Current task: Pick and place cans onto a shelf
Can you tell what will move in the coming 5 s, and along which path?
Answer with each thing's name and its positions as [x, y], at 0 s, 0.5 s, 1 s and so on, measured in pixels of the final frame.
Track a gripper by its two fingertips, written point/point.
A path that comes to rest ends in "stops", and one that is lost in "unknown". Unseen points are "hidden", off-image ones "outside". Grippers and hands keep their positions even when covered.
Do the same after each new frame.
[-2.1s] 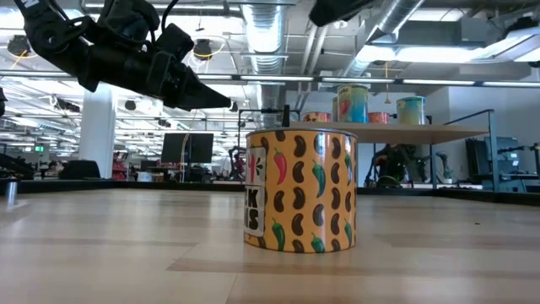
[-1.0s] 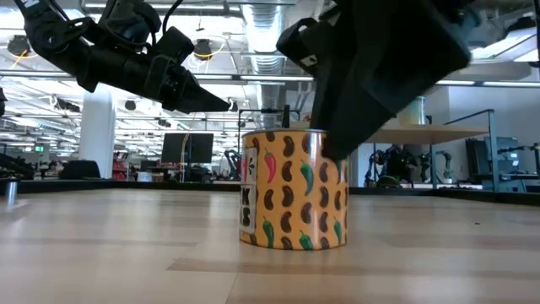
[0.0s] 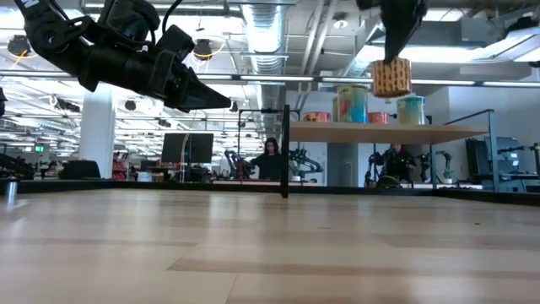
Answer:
orange black beans can: [391, 79] [393, 100] [393, 104] [388, 105] [386, 113] [384, 116] stops
robot's right gripper: [390, 64]/[390, 64] [390, 91]/[390, 92] [385, 93]/[385, 93] [383, 97]/[383, 97] [380, 105]/[381, 105] [376, 104]/[379, 105] [378, 105]/[381, 105] [379, 74]/[381, 75] [351, 50]/[351, 50] [422, 49]/[422, 49] outside

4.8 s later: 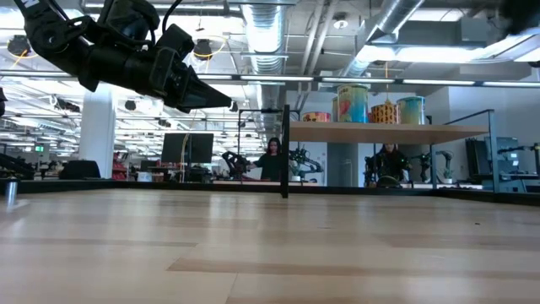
blue and green tomato can: hidden hidden hidden hidden hidden [395, 63] [411, 72] [421, 83] [420, 96] [418, 102] [419, 103]
robot's right gripper: [500, 37]/[500, 38] outside outside outside [530, 64]/[530, 64] [408, 37]/[408, 37] [421, 51]/[421, 51] [430, 61]/[430, 61] [428, 72]/[428, 72] [426, 82]/[426, 82] [426, 83]/[426, 83]

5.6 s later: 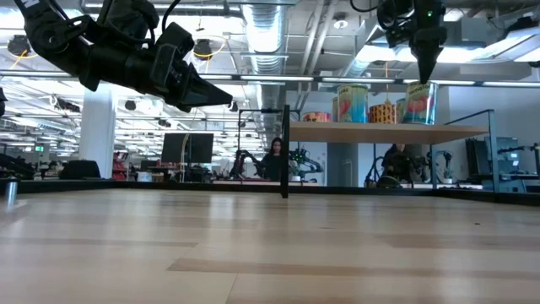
blue and green tomato can: [420, 104] [421, 106] [430, 108] stops
robot's left gripper: [231, 100]/[231, 100] [231, 100]/[231, 100] [231, 99]/[231, 99] [231, 98]/[231, 98] [231, 98]/[231, 98] [233, 94]/[233, 94] [233, 89]/[233, 89] [232, 91]/[232, 91] [225, 80]/[225, 80] [175, 66]/[175, 66] [150, 83]/[150, 83]
robot's right gripper: [427, 83]/[427, 83] [427, 83]/[427, 83] [435, 91]/[434, 91] [431, 87]/[431, 87] [412, 57]/[412, 57] [378, 35]/[378, 35] [380, 58]/[380, 58] [398, 70]/[398, 70] [415, 80]/[415, 80] [416, 83]/[416, 83] [417, 84]/[417, 84]

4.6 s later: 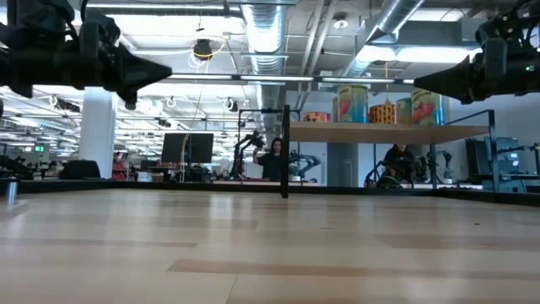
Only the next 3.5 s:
robot's left gripper: [171, 70]/[171, 70] [149, 77]/[149, 77] stops
robot's right gripper: [416, 84]/[416, 84] [418, 83]/[418, 83] [412, 95]/[412, 95] [411, 100]/[411, 101] stops

